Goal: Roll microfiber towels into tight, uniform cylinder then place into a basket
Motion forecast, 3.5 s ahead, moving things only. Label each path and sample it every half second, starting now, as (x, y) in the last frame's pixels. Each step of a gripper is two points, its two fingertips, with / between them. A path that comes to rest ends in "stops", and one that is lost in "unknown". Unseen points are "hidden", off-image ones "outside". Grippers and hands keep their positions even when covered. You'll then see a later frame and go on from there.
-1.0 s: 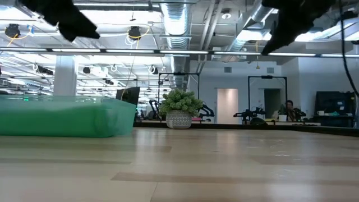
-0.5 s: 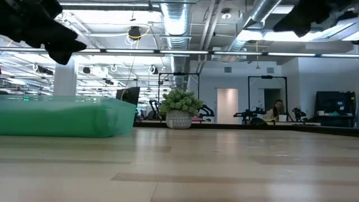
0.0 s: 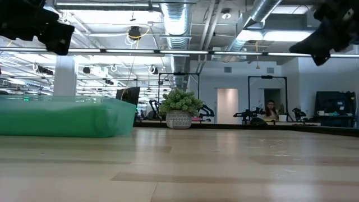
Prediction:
robot's left gripper: (72, 29)/(58, 19) (77, 37)/(63, 27) stops
robot's right gripper: (285, 47)/(284, 49) (282, 55)/(281, 56) (281, 43)/(280, 44) stops

